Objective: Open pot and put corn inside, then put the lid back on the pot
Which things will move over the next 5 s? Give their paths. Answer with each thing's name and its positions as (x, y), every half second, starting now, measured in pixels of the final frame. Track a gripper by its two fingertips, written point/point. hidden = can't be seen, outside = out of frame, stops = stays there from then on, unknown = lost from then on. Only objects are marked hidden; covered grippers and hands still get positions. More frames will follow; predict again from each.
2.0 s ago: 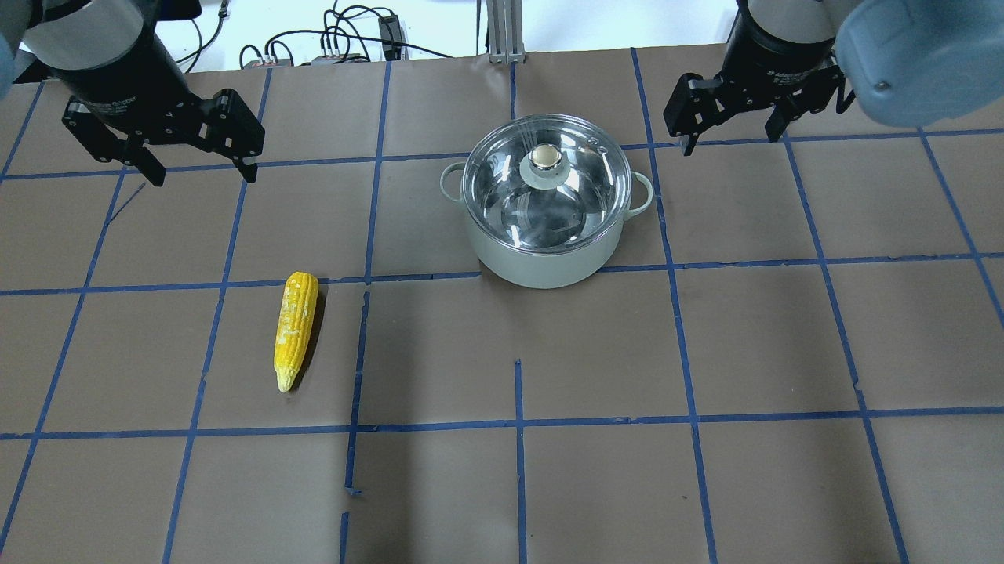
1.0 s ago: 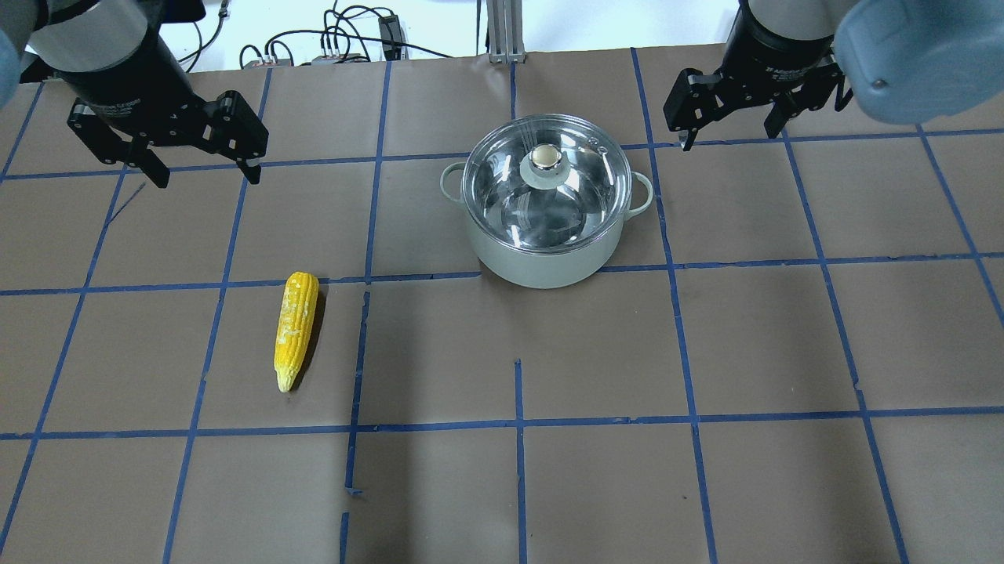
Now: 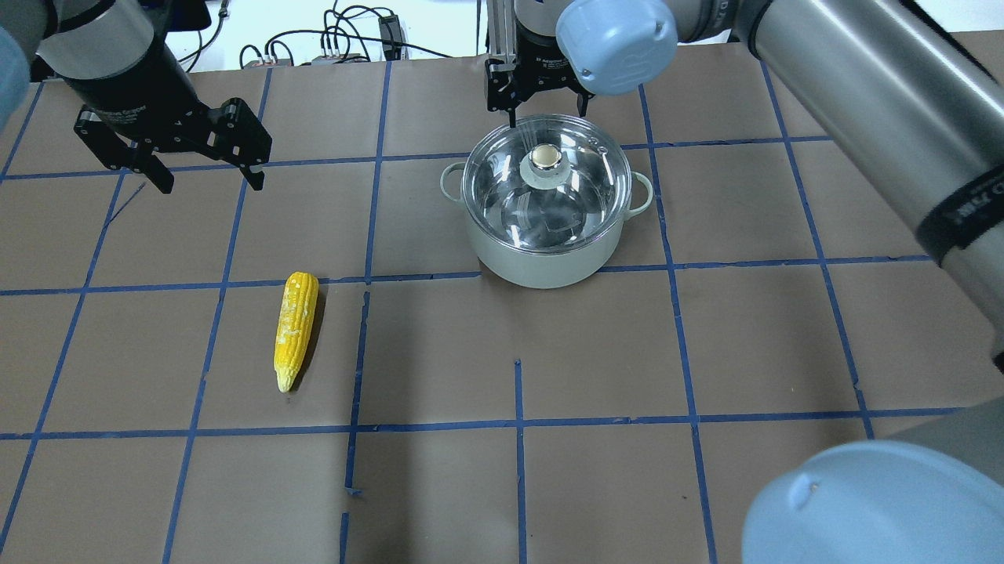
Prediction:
glass pot lid: (546, 182) (546, 182) (546, 182) (546, 182) (546, 182) (550, 175) (612, 134) (767, 75) (815, 65) (836, 67) (852, 69)
yellow corn cob: (295, 329) (295, 329) (295, 329) (295, 329) (295, 329) (295, 329) (295, 329) (295, 329) (313, 297) (335, 256) (371, 204)
robot's left gripper: (172, 186)/(257, 182) (173, 189)/(257, 185) (184, 212)/(265, 210) (193, 227)/(269, 226) (192, 236)/(264, 236) (204, 250)/(271, 250) (232, 277)/(292, 281) (262, 292)/(316, 298) (277, 296)/(311, 300) (297, 267)/(315, 268) (358, 173)/(375, 171)
robot's right gripper: (510, 120)/(572, 111) (507, 140)/(564, 131) (510, 153)/(564, 144) (514, 156)/(561, 148) (522, 157)/(553, 151) (524, 144)/(556, 138) (572, 100)/(607, 91) (735, 33)/(773, 25) (823, 32)/(860, 27) stops

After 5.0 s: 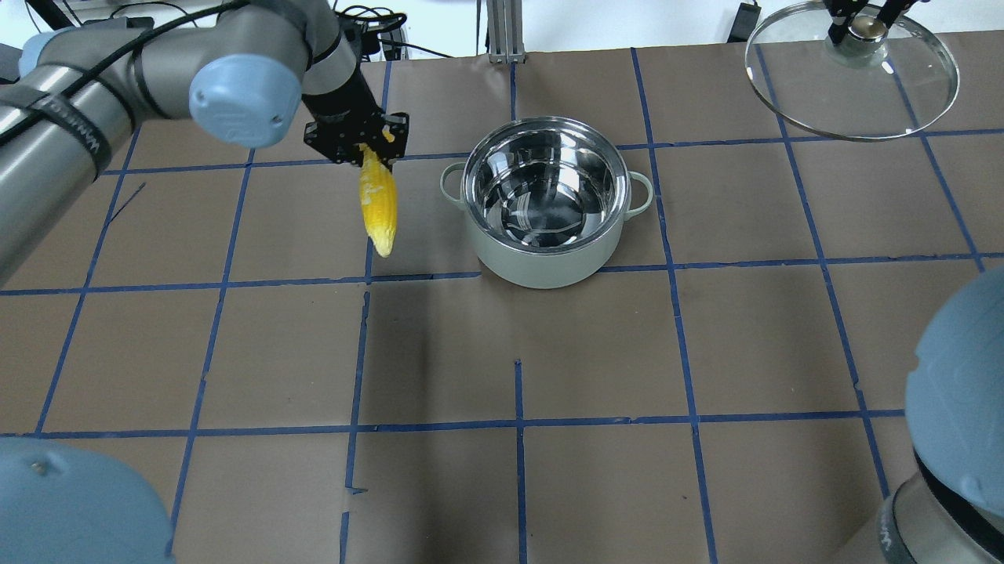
glass pot lid: (852, 69) (848, 70) (845, 71) (841, 71) (819, 69) (751, 75) (664, 102) (589, 141) (553, 173) (546, 181) (540, 186)
yellow corn cob: (378, 196) (474, 151) (513, 157) (533, 179) (545, 197) stops
robot's left gripper: (366, 165)/(383, 163) (462, 119)/(480, 118) (499, 122)/(515, 123) (493, 135)/(537, 139) (464, 122)/(524, 126) (362, 124)/(429, 122) (265, 166)/(339, 160) (224, 166)/(304, 164) (215, 165)/(296, 164) (196, 168)/(278, 164) (193, 165)/(275, 161)
robot's right gripper: (822, 38)/(859, 33) (819, 40)/(856, 35) (816, 40)/(853, 35) (815, 41)/(852, 36) (789, 38)/(826, 33) (723, 41)/(760, 37) (640, 62)/(677, 59) (552, 114)/(587, 110) (529, 142)/(562, 139) (520, 148)/(552, 146) (514, 156)/(546, 154)

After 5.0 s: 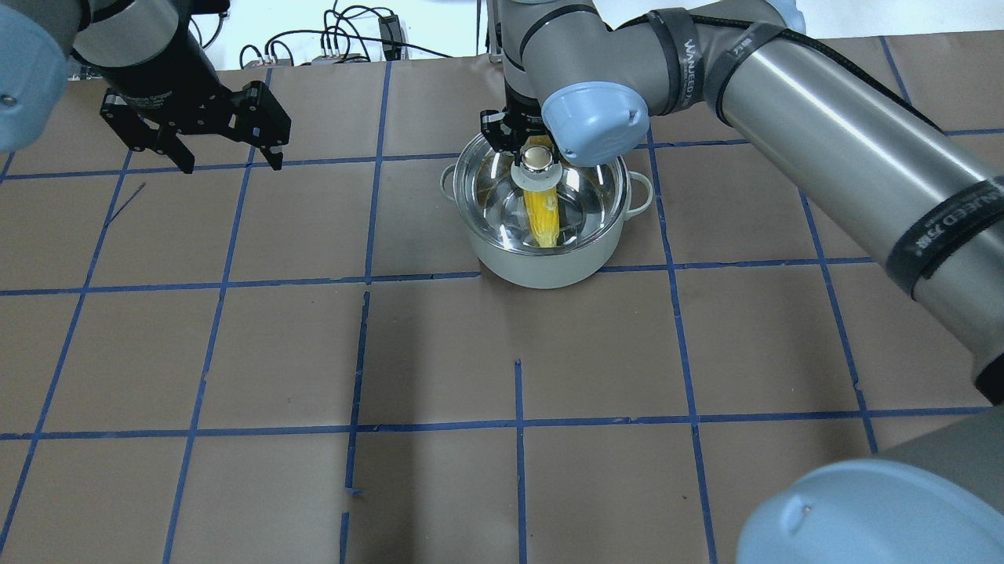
robot's right gripper: (514, 156)/(546, 154) (514, 158)/(546, 156) (520, 153)/(552, 151) (521, 152)/(553, 150) (515, 150)/(560, 147) (521, 134)/(582, 130) (578, 95)/(642, 90) (647, 78)/(719, 71) (655, 134)/(731, 127) (664, 164)/(740, 151) (663, 147)/(736, 133)

